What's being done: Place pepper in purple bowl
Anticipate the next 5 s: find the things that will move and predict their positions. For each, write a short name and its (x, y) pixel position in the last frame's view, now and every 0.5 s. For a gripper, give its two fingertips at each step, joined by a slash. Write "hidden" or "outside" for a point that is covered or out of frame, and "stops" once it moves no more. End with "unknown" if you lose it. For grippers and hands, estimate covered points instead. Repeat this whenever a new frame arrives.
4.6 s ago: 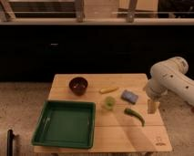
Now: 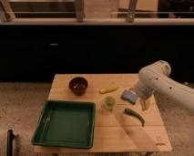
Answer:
green chili pepper: (135, 115) (135, 115) (135, 115) (135, 115) (136, 114) (136, 113) (136, 112) (137, 110) (137, 109) (138, 108) (138, 107)
robot's right gripper: (143, 109)/(130, 90) (143, 109)/(131, 91) (141, 113)/(134, 94) (138, 117)/(139, 98) (135, 118)/(139, 101) (132, 119)/(137, 102) (131, 120)/(136, 103) (133, 121)/(138, 105) (132, 118)/(136, 103) (132, 113)/(134, 105) (133, 109)/(134, 106)

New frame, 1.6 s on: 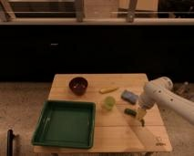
green chili pepper: (135, 115) (136, 114) (136, 113) (137, 111) (137, 110) (137, 109) (138, 108) (138, 106) (137, 104) (135, 100) (132, 97)
robot's right gripper: (137, 117)/(139, 99) (134, 118)/(138, 100) (132, 119)/(137, 102) (131, 121)/(137, 104) (133, 121)/(138, 105) (132, 118)/(136, 104) (133, 112)/(134, 106) (133, 108)/(134, 106) (134, 102)/(135, 101) (135, 96)/(136, 95) (134, 91)/(134, 90)

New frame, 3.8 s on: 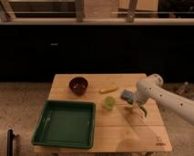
green chili pepper: (138, 106) (136, 102) (133, 98) (131, 94) (129, 91) (126, 87) (124, 83) (121, 79) (119, 76) (117, 72) (114, 68)
robot's right gripper: (134, 104)/(135, 103) (136, 99)/(136, 98) (135, 93)/(135, 92) (133, 88)/(133, 87) (130, 83)/(130, 82) (127, 80)/(127, 78) (122, 77)/(122, 76) (119, 74)/(119, 73) (116, 71)/(116, 70) (113, 69)/(113, 68) (111, 67)/(111, 66)

